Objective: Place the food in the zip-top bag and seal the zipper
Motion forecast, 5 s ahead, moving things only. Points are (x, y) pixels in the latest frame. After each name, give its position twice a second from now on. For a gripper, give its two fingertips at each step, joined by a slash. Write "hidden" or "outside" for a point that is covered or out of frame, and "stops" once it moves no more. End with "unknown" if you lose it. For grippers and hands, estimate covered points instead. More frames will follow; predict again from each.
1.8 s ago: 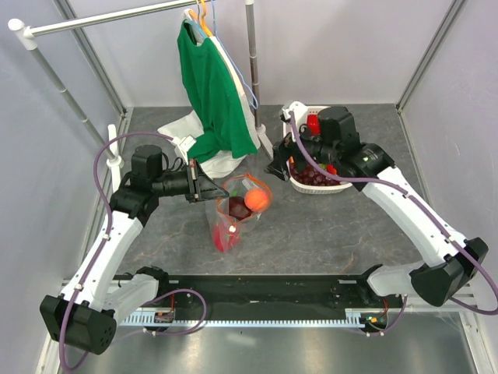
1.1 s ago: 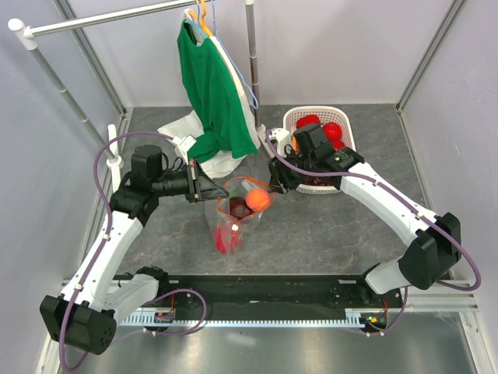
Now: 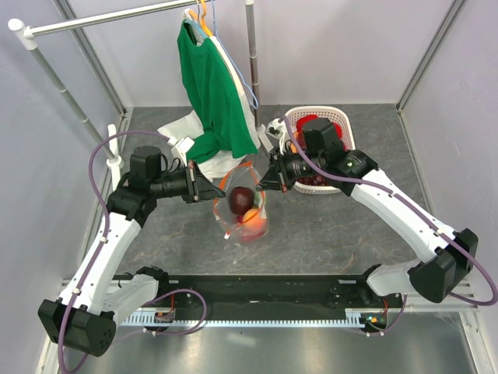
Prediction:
bunch of green grapes: hidden hidden (320, 161) (320, 161) (320, 161) (316, 153) (307, 145) (294, 128) (297, 135) (278, 144) (260, 154)
red bell pepper: (249, 228) (230, 233) stops
robot's right gripper: (256, 187)/(256, 187) (261, 186)/(269, 180) (303, 148)/(317, 143) (314, 158)/(321, 153) (316, 159)/(316, 159) (311, 138)/(311, 138) (302, 124)/(302, 124) (307, 102)/(307, 102) (306, 103)/(306, 103) (279, 118)/(279, 118) (259, 126)/(259, 126)

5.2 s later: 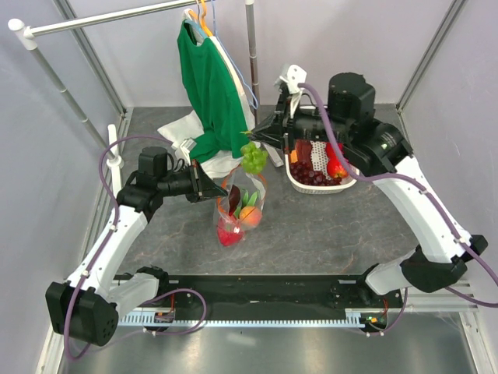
clear zip-top bag with orange zipper: (240, 203) (240, 203) (241, 206) (242, 208) (241, 207) (240, 206) (240, 205) (240, 206) (237, 206) (230, 205) (228, 204)
bunch of green grapes: (254, 157) (248, 174) (246, 202) (244, 214) (240, 214) (239, 211) (240, 210) (241, 210) (238, 211) (230, 208) (228, 206)
dark purple fruit: (233, 199) (233, 199) (233, 201) (234, 203) (234, 201) (234, 198) (235, 196) (235, 197) (229, 198) (218, 197) (215, 197)
green leafy vegetable: (246, 203) (246, 203) (246, 203) hidden hidden hidden (251, 203) (251, 203) (246, 202) (237, 200) (234, 199)
robot's left gripper: (227, 193)/(227, 193) (228, 194)/(228, 194) (229, 194)/(229, 194) (229, 195)/(229, 195) (227, 193)/(227, 193) (225, 192)/(225, 192) (226, 193)/(226, 193) (226, 196)/(226, 196) (223, 201)/(229, 201) (205, 181)/(211, 214) (226, 217)/(218, 235)
robot's right gripper: (248, 135)/(248, 135) (241, 151)/(241, 151) (233, 202)/(233, 202) (235, 199)/(235, 199) (229, 206)/(239, 187) (236, 189)/(247, 168) (260, 174)/(271, 162) (253, 186)/(254, 185) (245, 180)/(245, 180) (235, 173)/(235, 173) (230, 171)/(230, 171)

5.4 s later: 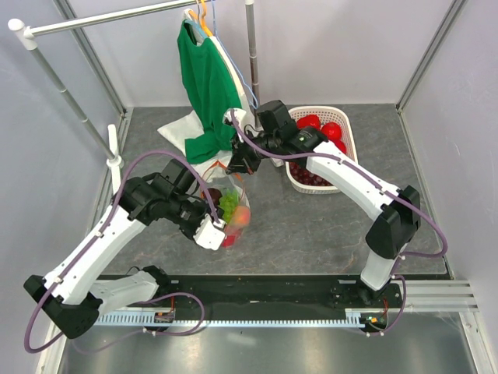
clear zip-top bag with orange zipper: (226, 204) (226, 204) (226, 204) (228, 212) (233, 213) (233, 213) (236, 213) (236, 214) (239, 216) (240, 220) (242, 222)
bunch of green grapes: (228, 205) (227, 204) (227, 200) (231, 212) (237, 209) (237, 210) (238, 211) (239, 212) (240, 214) (240, 218) (241, 220)
orange peach: (240, 216) (239, 215) (239, 212) (243, 209) (249, 207) (250, 207) (251, 208) (251, 209) (253, 210) (254, 213) (255, 215)
dark purple fruit: (213, 198) (212, 198) hidden (207, 222) (220, 224) (220, 224) (222, 226) (222, 226) (223, 228) (223, 230) (226, 231)
red bell pepper: (226, 234) (227, 233) (227, 234) (239, 232) (252, 231) (253, 231) (254, 232) (254, 232) (255, 233) (257, 235) (260, 236)
robot's left gripper: (223, 220)/(214, 236) (222, 231)/(220, 234) (238, 218)/(238, 218) (248, 195)/(248, 195) (250, 191)/(250, 191) (252, 192)/(252, 192) (252, 194)/(252, 194) (248, 189)/(255, 203) (256, 195)/(256, 220) (263, 196)/(263, 216) (265, 201)/(265, 211)
robot's right gripper: (227, 171)/(227, 171) (224, 171)/(224, 171) (212, 165)/(219, 153) (264, 143)/(275, 127) (273, 195)/(278, 180) (259, 203)/(263, 188) (257, 205)/(260, 193) (258, 198)/(258, 198) (262, 203)/(262, 203) (262, 207)/(262, 207) (262, 209)/(262, 209)

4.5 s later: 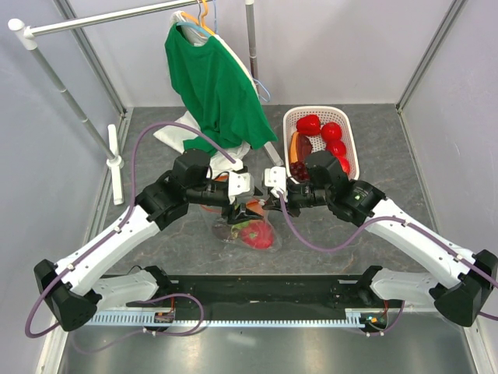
clear zip-top bag with orange zipper: (240, 220) (242, 222) (243, 223) (245, 224) (245, 224) (247, 225) (248, 225) (248, 225) (241, 217) (224, 196) (224, 198)
bunch of green grapes: (240, 218) (241, 220) (242, 220) (241, 219) (242, 218) (245, 218) (246, 219) (247, 218) (241, 211) (225, 191) (230, 199)
orange peach: (254, 213) (255, 215) (256, 216) (256, 217) (256, 217) (259, 218) (260, 219) (261, 219) (253, 212) (232, 193) (233, 188)
dark purple fruit: (223, 230) (225, 231) (228, 234) (229, 235) (232, 234) (234, 236) (236, 236) (237, 236) (228, 228) (206, 207) (207, 206)
red bell pepper: (257, 235) (260, 236) (262, 235) (264, 235) (265, 234) (267, 235) (270, 236) (270, 236) (260, 228) (234, 208) (227, 194)
robot's left gripper: (263, 195)/(263, 216) (265, 200)/(265, 212) (264, 206)/(264, 206) (249, 204)/(249, 204) (216, 204)/(216, 204) (197, 206)/(197, 206) (190, 188)/(194, 205) (223, 189)/(224, 212) (235, 209)/(235, 209) (228, 181)/(228, 181) (233, 191)/(233, 191)
robot's right gripper: (262, 207)/(262, 207) (262, 209)/(262, 209) (264, 209)/(264, 209) (266, 208)/(266, 208) (269, 207)/(269, 207) (273, 207)/(273, 207) (274, 207)/(274, 207) (274, 207)/(274, 207) (273, 207)/(273, 207) (265, 200)/(276, 171) (277, 158)/(295, 140)

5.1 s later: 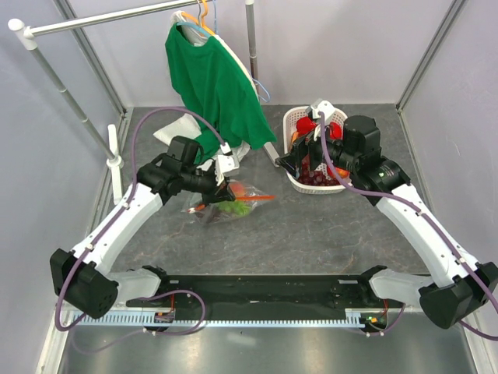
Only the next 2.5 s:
clear zip-top bag with orange zipper: (228, 203) (233, 186) (230, 182) (232, 209) (232, 218) (232, 222)
bunch of green grapes: (234, 206) (242, 180) (238, 184) (241, 216) (241, 223) (238, 223)
orange peach: (237, 190) (249, 184) (240, 175) (245, 200) (247, 209) (248, 212)
dark purple fruit: (212, 210) (226, 207) hidden (213, 217) stops
red bell pepper: (229, 192) (251, 207) (236, 173) (235, 187) (234, 192) (235, 194)
robot's left gripper: (235, 198)/(235, 198) (234, 153)/(234, 153) (234, 180)/(234, 180) (234, 234)/(234, 234) (235, 225)/(232, 251) (194, 160)/(213, 177)
robot's right gripper: (277, 160)/(295, 142) (277, 159)/(296, 142) (280, 160)/(298, 144) (280, 163)/(299, 147) (283, 166)/(302, 150) (304, 167)/(327, 155)

